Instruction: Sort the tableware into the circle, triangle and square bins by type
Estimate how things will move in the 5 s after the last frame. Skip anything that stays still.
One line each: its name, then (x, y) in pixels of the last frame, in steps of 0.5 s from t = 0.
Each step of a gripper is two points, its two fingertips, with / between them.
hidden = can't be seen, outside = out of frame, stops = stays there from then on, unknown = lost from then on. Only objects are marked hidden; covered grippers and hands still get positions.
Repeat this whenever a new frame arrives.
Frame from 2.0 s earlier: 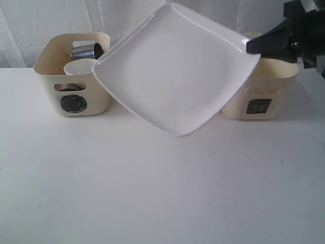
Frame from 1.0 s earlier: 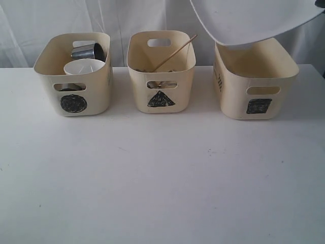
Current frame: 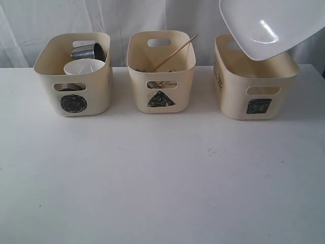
white square plate: (277, 11) (279, 21) (275, 33) (273, 39) (267, 46) (265, 51) (264, 53) stops
robot's right gripper: outside outside outside (324, 11)/outside (310, 23)/(312, 24) (307, 25)/(313, 25) (301, 18)/(313, 19) outside outside stops

